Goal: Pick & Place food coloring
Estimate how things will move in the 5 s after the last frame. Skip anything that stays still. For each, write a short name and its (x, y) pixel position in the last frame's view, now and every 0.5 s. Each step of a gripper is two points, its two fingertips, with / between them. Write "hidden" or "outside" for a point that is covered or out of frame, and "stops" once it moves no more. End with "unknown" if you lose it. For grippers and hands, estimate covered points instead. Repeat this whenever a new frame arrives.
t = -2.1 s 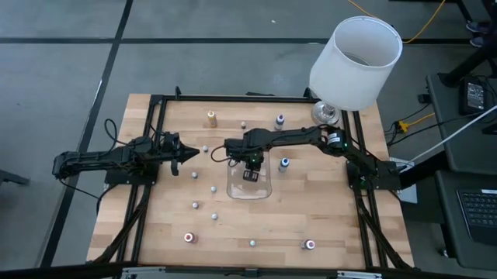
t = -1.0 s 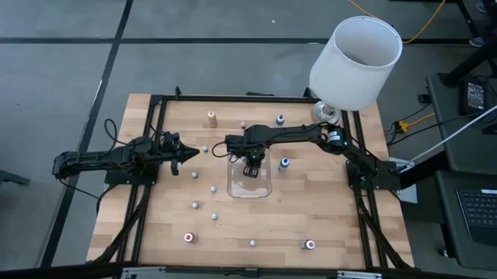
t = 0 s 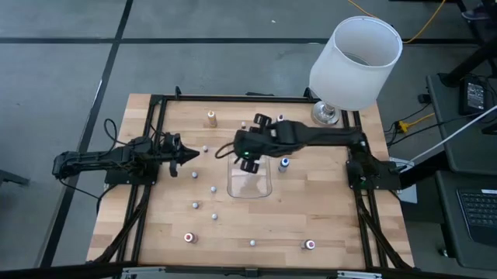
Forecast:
robot's left gripper: (200, 153)/(200, 154) (195, 145)/(195, 146) (187, 132)/(187, 132) (190, 135)/(192, 138) (199, 136)/(203, 145) (207, 139)/(209, 148) (205, 139)/(209, 148) (203, 139)/(207, 147) (206, 143)/(209, 151) stops
robot's right gripper: (245, 145)/(248, 137) (254, 137)/(256, 129) (281, 137)/(283, 129) (289, 133)/(290, 125) (289, 132)/(290, 125) (289, 132)/(290, 125) (289, 133)/(290, 125) stops

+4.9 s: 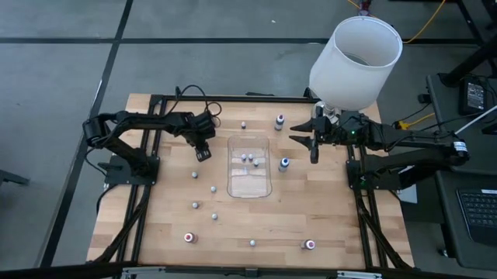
small white-capped food coloring bottle: hidden hidden hidden (218, 137) (236, 149) (240, 159) hidden hidden hidden hidden hidden
robot's left gripper: (206, 146)/(207, 149) (210, 139)/(211, 141) (197, 126)/(198, 129) (226, 129)/(227, 132) (235, 142)/(235, 145) (239, 158)/(239, 161) (243, 163)/(242, 166) (246, 165)/(245, 167) (247, 162)/(247, 165) stops

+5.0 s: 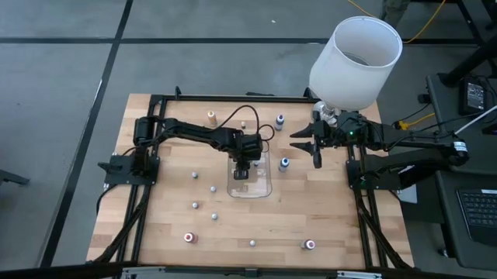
small white-capped food coloring bottle: (194, 175) (194, 175) (194, 175) (194, 175) (194, 175) (194, 175) (194, 175) hidden hidden (210, 153) (228, 150)
robot's left gripper: (249, 161)/(249, 166) (240, 151)/(240, 158) (196, 153)/(198, 159) (186, 158)/(188, 165) (187, 158)/(187, 165) (192, 164)/(194, 174) (193, 169)/(196, 178) (196, 171)/(197, 177) (197, 173)/(198, 176) (210, 150)/(211, 153) (222, 146)/(223, 148)

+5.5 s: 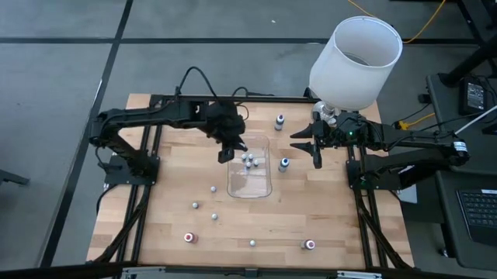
small white-capped food coloring bottle: (245, 148) (245, 148) (246, 148) hidden hidden hidden hidden hidden hidden hidden (255, 157)
robot's left gripper: (244, 145)/(244, 148) (243, 143)/(243, 146) (247, 145)/(248, 147) (255, 149)/(255, 151) (260, 151)/(260, 153) (259, 150)/(259, 153) (259, 151)/(259, 154) (257, 155)/(257, 157) (258, 154)/(257, 159) (259, 148)/(258, 153) (219, 163)/(218, 168)

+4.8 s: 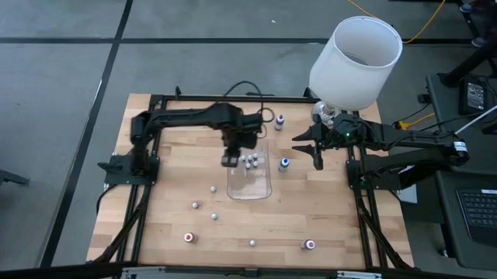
small white-capped food coloring bottle: (214, 189) (214, 189) (214, 189) (214, 189) (214, 189) (214, 189) (214, 189) (218, 173) (225, 153) (231, 133) (234, 144)
robot's left gripper: (237, 151)/(236, 156) (208, 170)/(208, 175) (204, 181)/(204, 186) (205, 180)/(204, 189) (212, 182)/(211, 191) (215, 185)/(213, 193) (216, 188)/(215, 191) (209, 167)/(209, 169) (207, 141)/(207, 144) (230, 131)/(230, 134) (239, 152)/(238, 155)

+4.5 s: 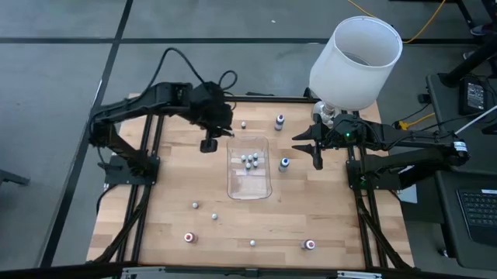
small white-capped food coloring bottle: (231, 133) (234, 144) (237, 156) (238, 164) hidden hidden hidden hidden hidden (243, 163) (243, 163)
robot's left gripper: (230, 131)/(230, 134) (239, 152)/(238, 155) (239, 160)/(238, 162) (245, 162)/(244, 165) (244, 160)/(244, 163) (245, 160)/(245, 162) (244, 161)/(244, 164) (245, 160)/(245, 163) (245, 158)/(245, 164) (233, 135)/(232, 141) (194, 151)/(195, 156)

